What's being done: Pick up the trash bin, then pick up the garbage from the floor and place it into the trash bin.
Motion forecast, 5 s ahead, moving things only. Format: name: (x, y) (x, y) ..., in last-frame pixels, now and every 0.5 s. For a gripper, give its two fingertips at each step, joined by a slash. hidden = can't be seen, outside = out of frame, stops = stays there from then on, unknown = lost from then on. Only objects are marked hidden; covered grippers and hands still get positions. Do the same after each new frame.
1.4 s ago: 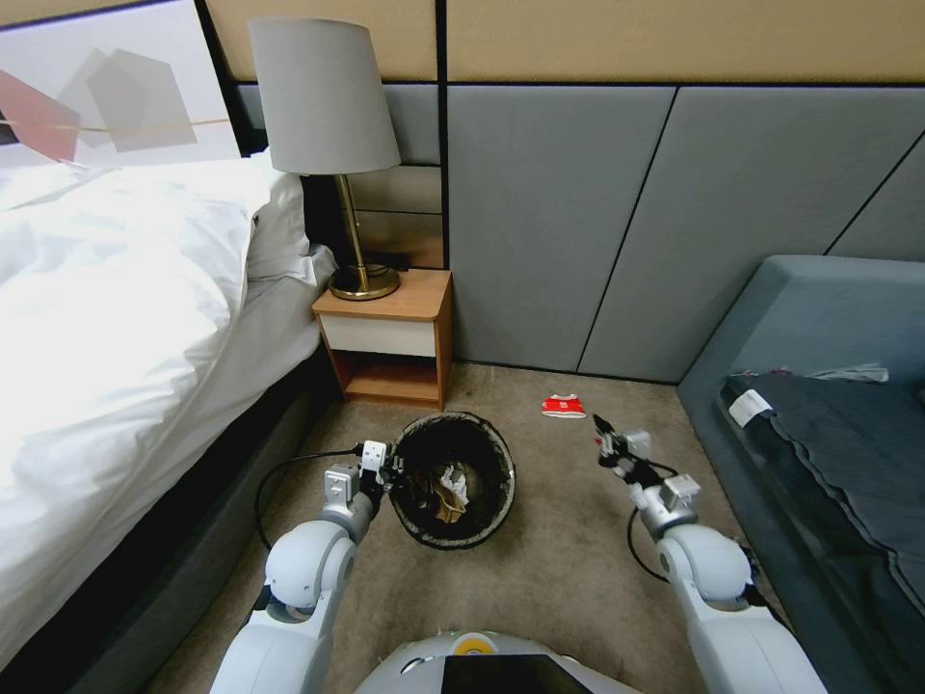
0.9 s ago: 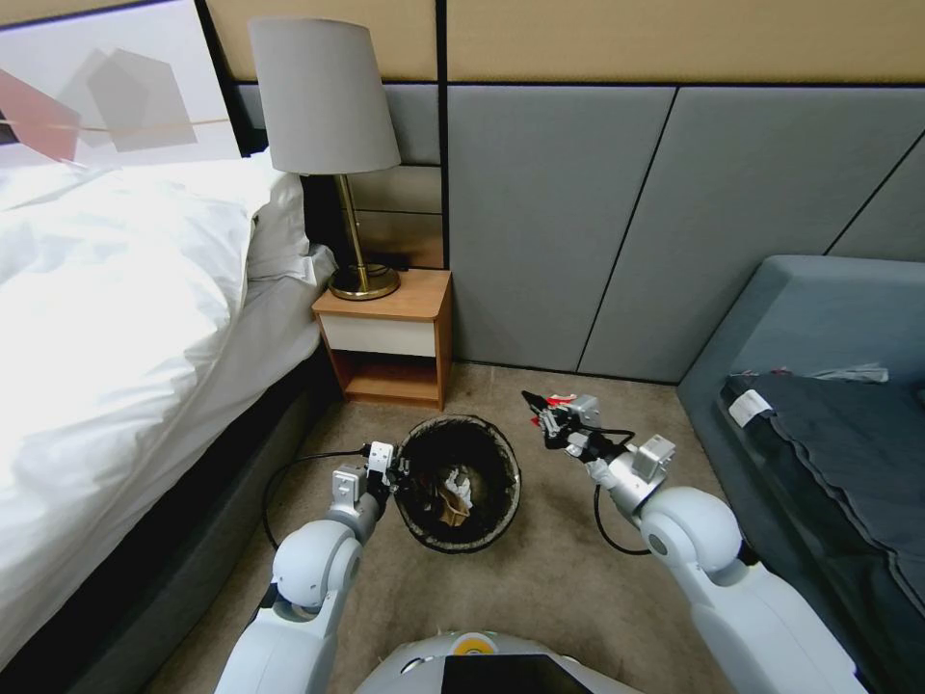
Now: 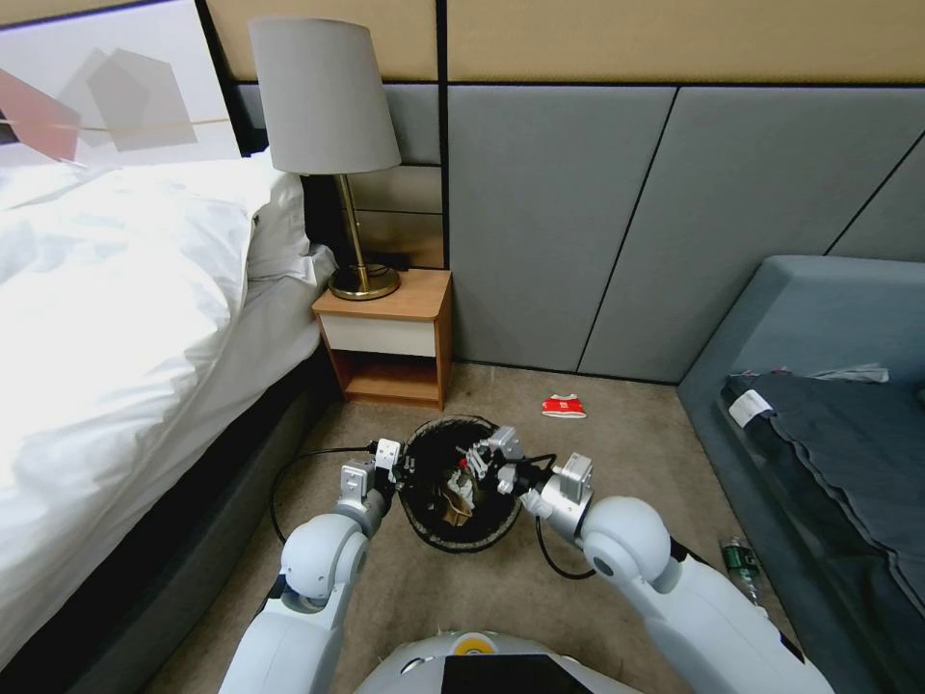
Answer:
small red wrapper: (465, 466) (465, 486) (465, 507) stops
plastic bottle with green label: (743, 573) (743, 573) (743, 573) (743, 573) (743, 573) hidden hidden (613, 481) stops
red and white paper bag: (564, 406) (564, 406) (564, 406) (564, 406) (563, 406) (553, 405) (513, 397) (461, 394) (451, 393) stops
robot's right gripper: (446, 441)/(446, 441) (453, 455)/(447, 460) (468, 445)/(441, 471) (496, 418)/(455, 449) (579, 366)/(527, 377) (696, 393)/(633, 388) (697, 438)/(633, 431) (695, 450)/(631, 441) (695, 467)/(637, 458) (658, 471)/(613, 466) (630, 488)/(592, 485)

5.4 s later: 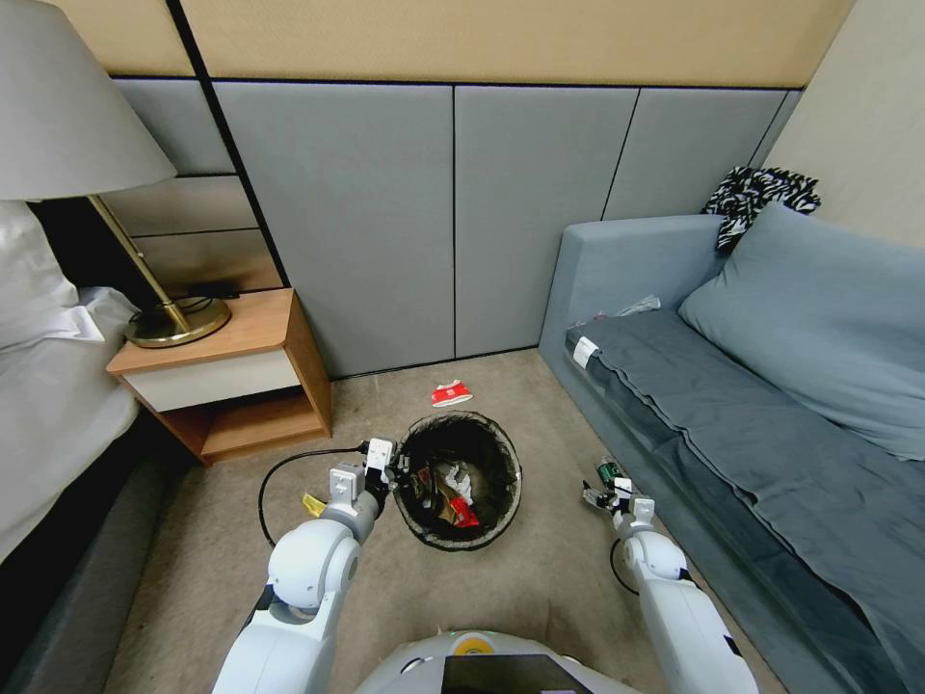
plastic bottle with green label: (613, 481) (613, 481) (613, 481) (614, 480) (614, 479) (616, 479) (608, 477) (615, 459) (621, 433) (586, 398) (540, 402)
robot's right gripper: (619, 486)/(583, 483) (618, 481)/(582, 477) (622, 485)/(587, 480) (629, 486)/(594, 480) (628, 488)/(593, 481) (628, 488)/(593, 482) (618, 488)/(600, 484) (618, 486)/(609, 484) (625, 457)/(616, 455) (590, 408)/(579, 409) (539, 423)/(527, 426)

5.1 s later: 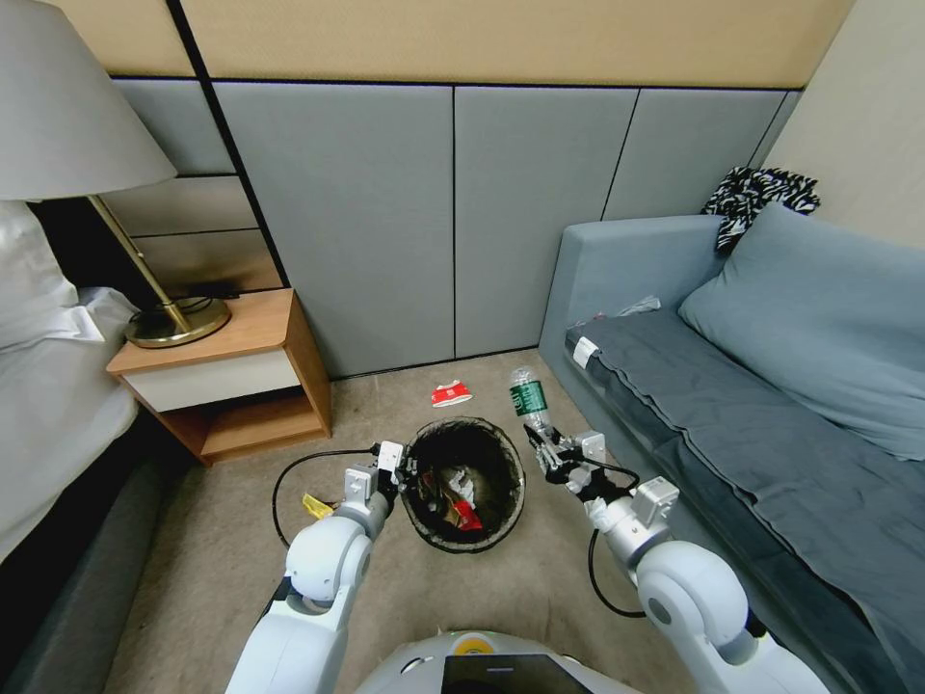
small red wrapper: (468, 515) (470, 514) (473, 514) (474, 513) hidden (426, 494) (420, 494) (414, 497) stops
plastic bottle with green label: (530, 405) (507, 423) (484, 440) (468, 462) (462, 477) (456, 474) (452, 475) stops
red and white paper bag: (451, 393) (451, 393) (451, 393) (451, 393) (451, 393) (451, 393) (451, 393) (453, 393) (468, 394) (495, 395) (514, 397)
robot's right gripper: (533, 427)/(522, 431) (495, 460)/(484, 465) (479, 469)/(468, 474) (484, 464)/(461, 475) (500, 458)/(456, 479) (532, 430)/(484, 446) (645, 400)/(583, 400) (698, 444)/(631, 440) (706, 455)/(638, 450) (702, 458)/(636, 452) (698, 460)/(633, 454)

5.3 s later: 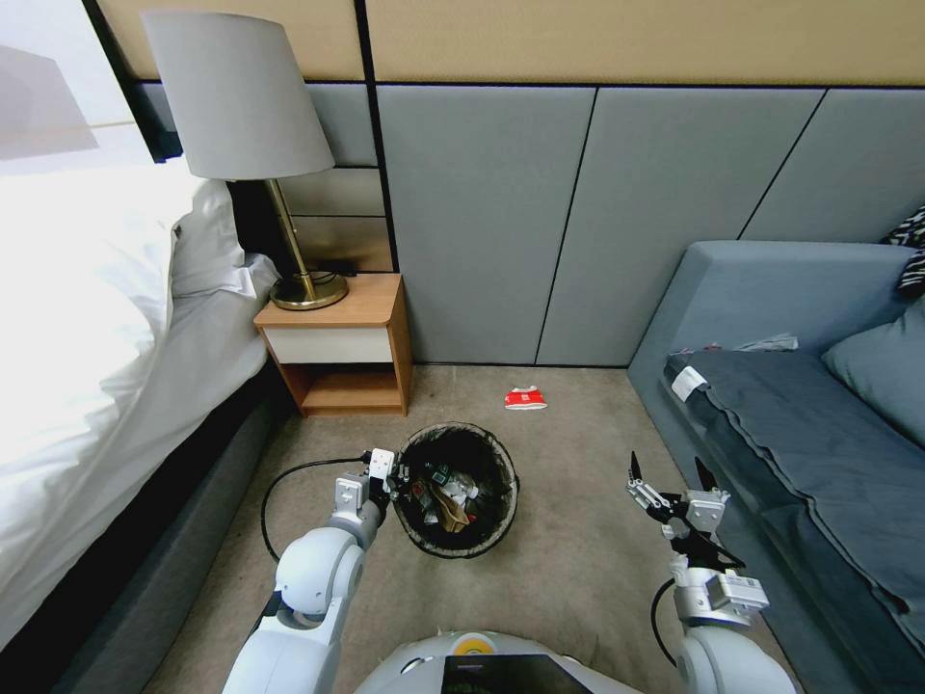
black round trash bin: (455, 490) (444, 490) (427, 490) stops
plastic bottle with green label: (448, 480) (437, 480) (421, 480) stops
red and white paper bag: (525, 398) (533, 399) (533, 399) (533, 399) (534, 403) (536, 409) (538, 415) (541, 425) (544, 436) (547, 448) (550, 458)
robot's left gripper: (410, 454)/(410, 454) (397, 454)/(398, 454) (380, 454)/(380, 454) stops
robot's right gripper: (694, 461)/(630, 455) (692, 466)/(628, 460) (671, 470)/(610, 464) (669, 472)/(608, 466) stops

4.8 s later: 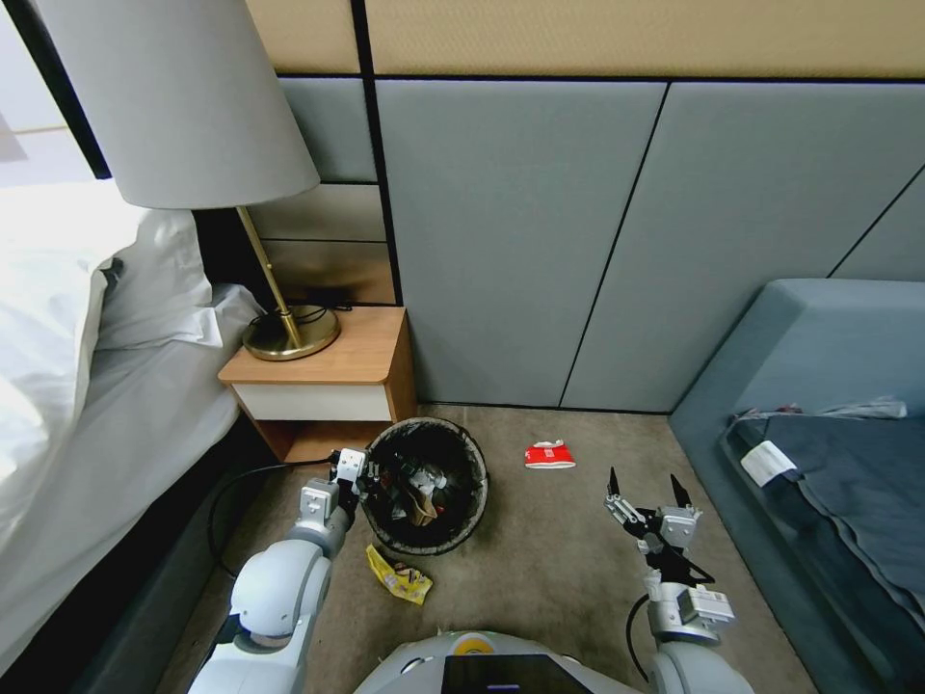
plastic bottle with green label: (419, 474) (422, 475) (423, 471) (423, 470) (428, 467) (431, 467) stops
robot's right gripper: (670, 478)/(609, 471) (664, 478)/(606, 471) (630, 460)/(583, 458) (603, 453)/(563, 452) (596, 451)/(560, 448) (590, 454)/(556, 451) (577, 464)/(546, 457) (564, 456)/(534, 447) (565, 451)/(536, 439) (570, 459)/(540, 446) (571, 464)/(541, 451)

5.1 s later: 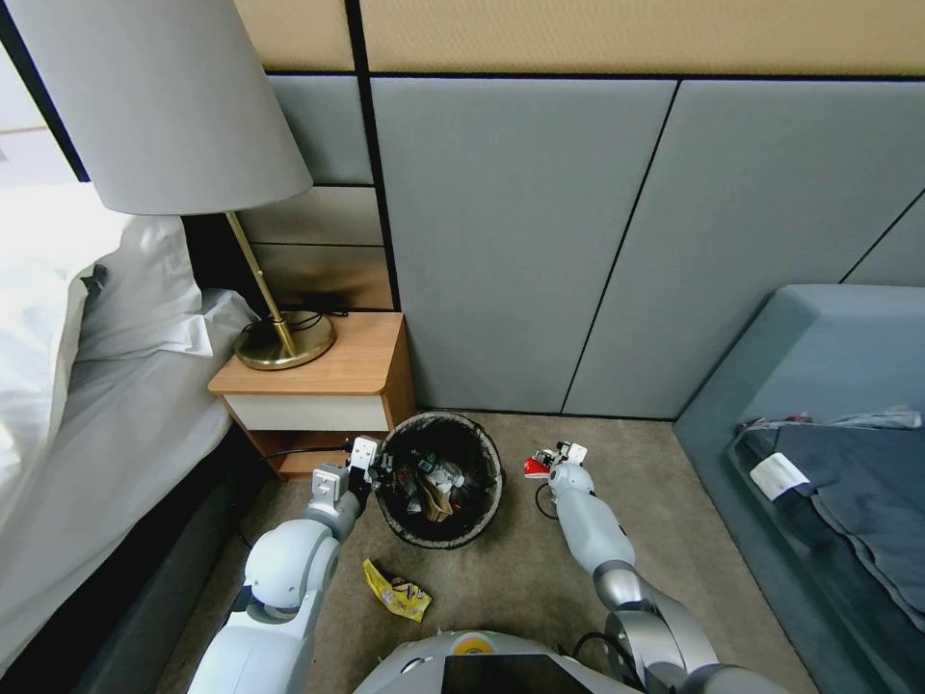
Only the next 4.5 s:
red and white paper bag: (548, 464) (546, 464) (546, 464) (564, 462) (581, 460) (597, 451) (592, 415) (543, 402) (473, 432) (447, 455)
robot's right gripper: (569, 466)/(540, 452) (563, 470)/(537, 455) (553, 467)/(542, 461) (548, 465)/(548, 465) (563, 464)/(563, 464) (598, 441)/(598, 441) (594, 412)/(593, 412) (549, 397)/(549, 397) (465, 437)/(465, 437) (440, 465)/(439, 465)

